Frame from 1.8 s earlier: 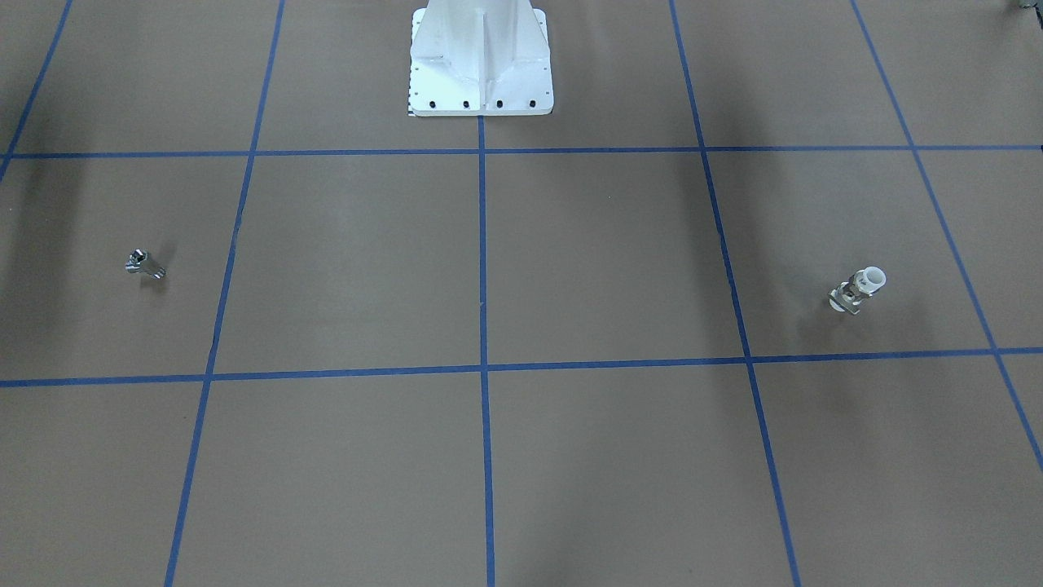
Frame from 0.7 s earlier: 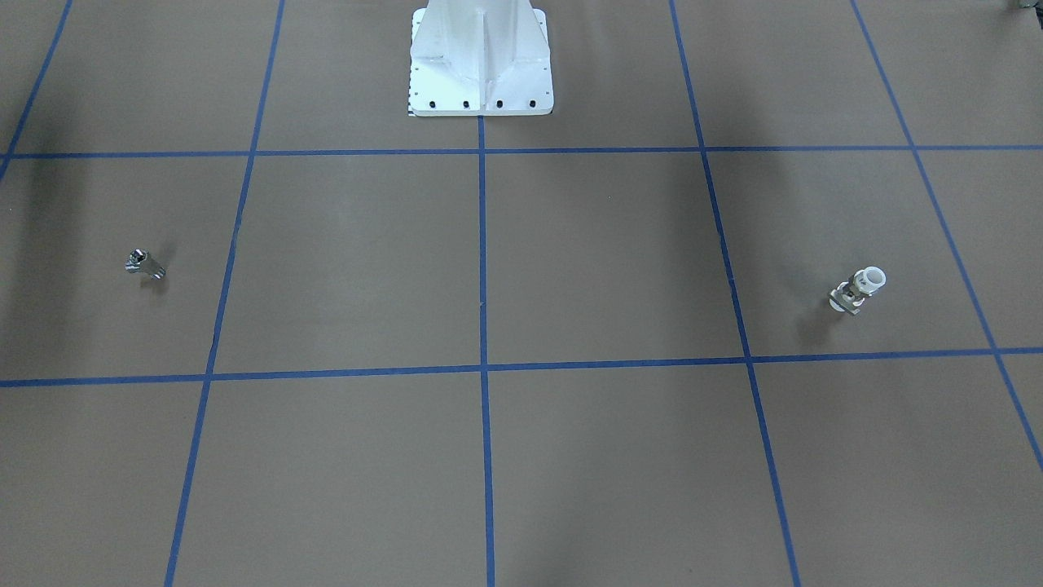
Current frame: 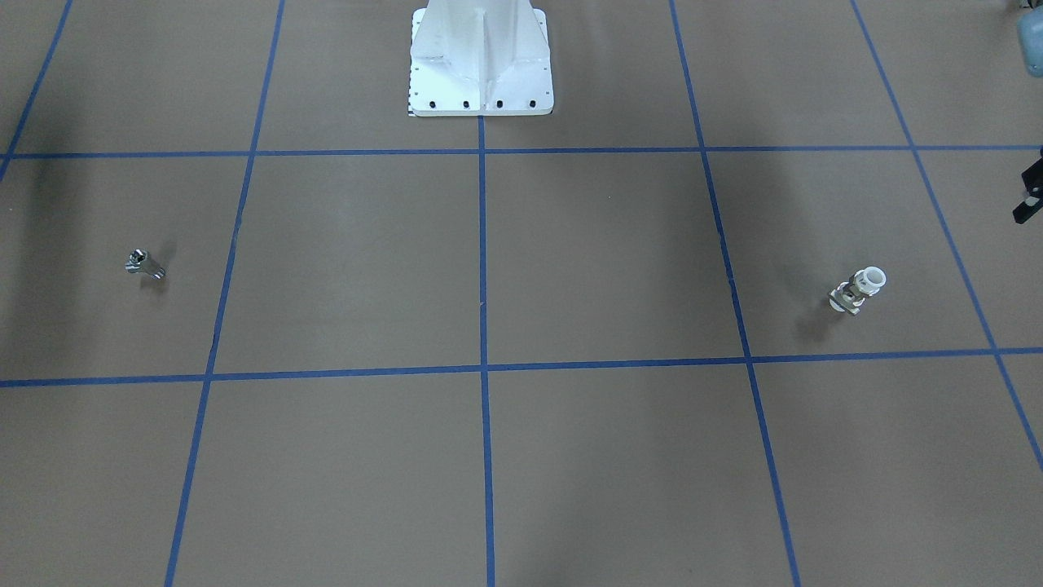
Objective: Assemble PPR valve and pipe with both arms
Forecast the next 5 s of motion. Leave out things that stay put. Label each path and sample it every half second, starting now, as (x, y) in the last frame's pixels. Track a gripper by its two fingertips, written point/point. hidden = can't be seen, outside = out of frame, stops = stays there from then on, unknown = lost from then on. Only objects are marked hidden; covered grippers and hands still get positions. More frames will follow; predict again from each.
white PPR valve with handle: (857, 290) (857, 290) (857, 290) (857, 290) (835, 294) (797, 300) (759, 307) (645, 301) (505, 291) (474, 292) (476, 295)
robot's left gripper: outside/(1021, 220) (967, 272)/(905, 247) (896, 287)/(838, 269) (897, 293)/(839, 276) (886, 295)/(842, 283) (859, 293)/(832, 284) (796, 307)/(768, 301) (647, 293)/(619, 293) (514, 280)/(486, 282) (489, 290)/(461, 293) (499, 293)/(471, 296)

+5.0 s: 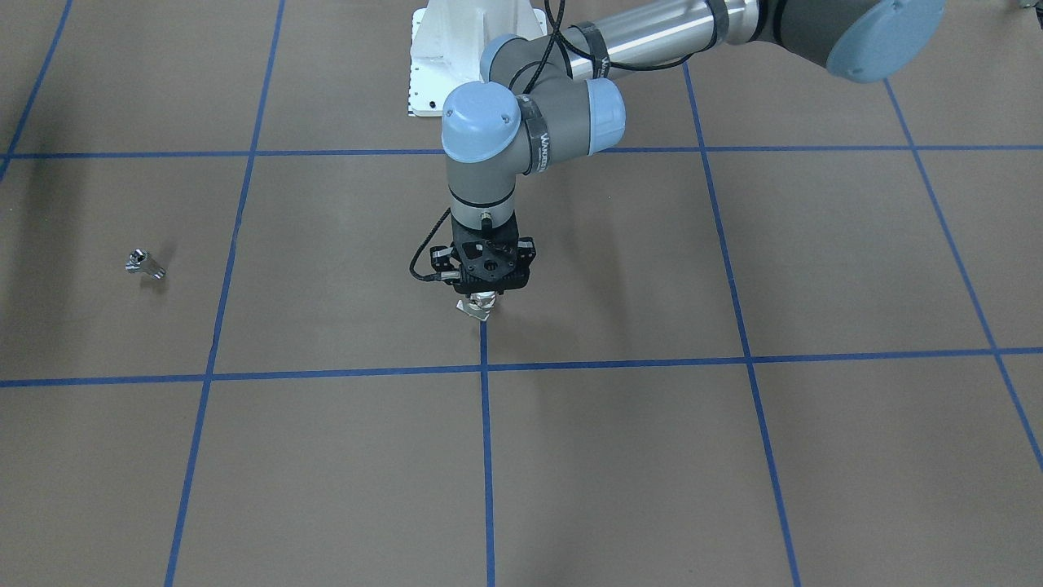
robot's left gripper: (499, 293)/(472, 296) (508, 285)/(452, 287) (572, 255)/(507, 249) (828, 263)/(753, 244) outside outside stops
robot's right gripper: outside outside outside outside outside (35, 218)/outside (113, 230)/(50, 230) (146, 251)/(88, 250) (161, 256)/(111, 256) (167, 256)/(124, 256) (162, 259)/(124, 258)

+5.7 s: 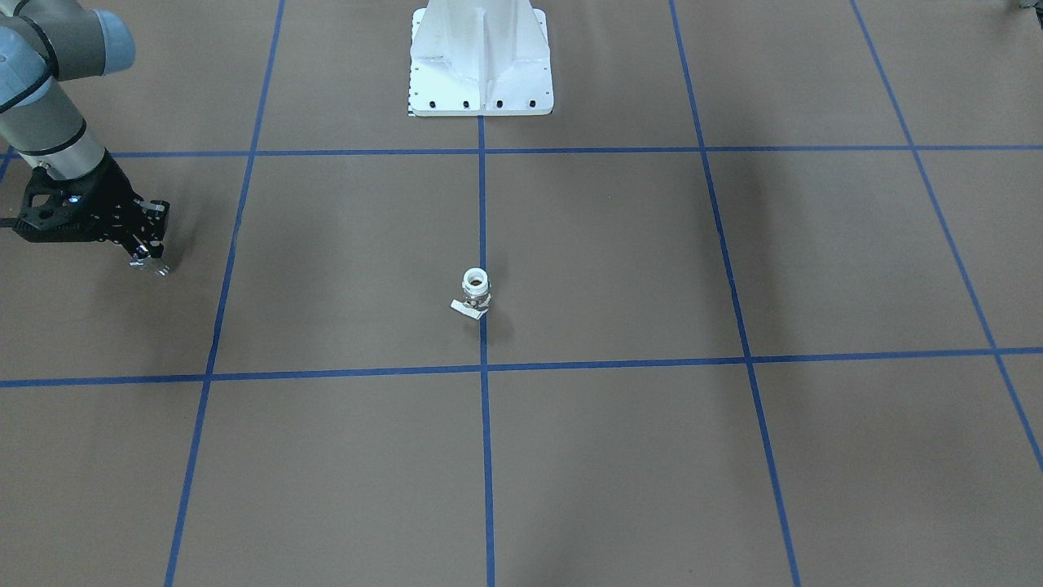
small chrome pipe fitting: (148, 261) (193, 258) (237, 256) (334, 269) (381, 269) (422, 268) (463, 266) (473, 267) stops
robot's right gripper: (159, 256)/(142, 257) (171, 255)/(153, 255) (247, 250)/(226, 248) (342, 263)/(322, 260) (451, 284)/(432, 278) (493, 273)/(475, 266) (487, 268)/(470, 260) stops

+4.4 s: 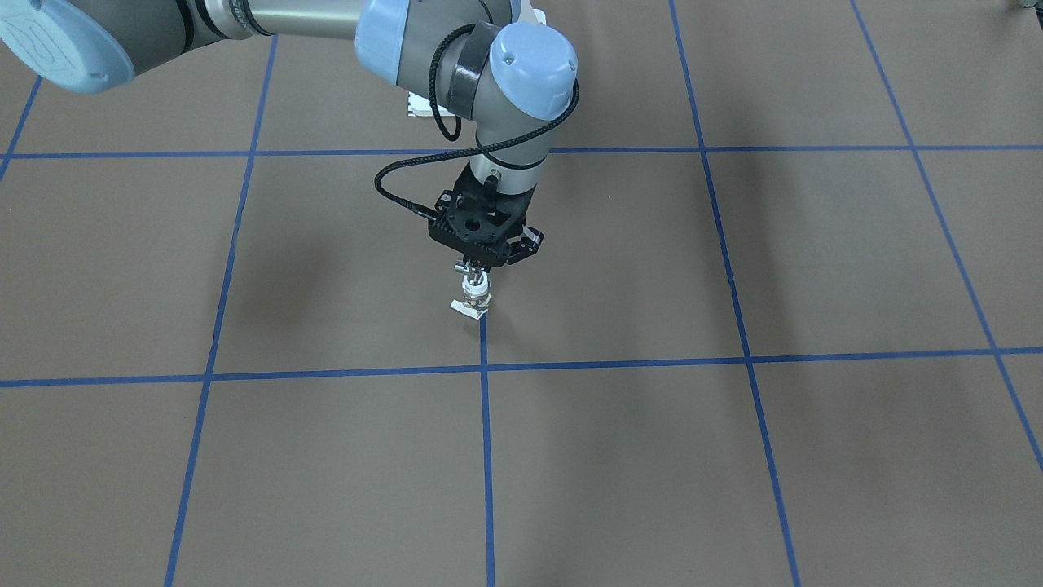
robot's right gripper: (486, 269)/(469, 261) (485, 269)/(469, 261) (489, 270)/(465, 259) (511, 272)/(450, 247) (426, 315)/(353, 291) (125, 378)/(27, 370) outside outside outside outside outside

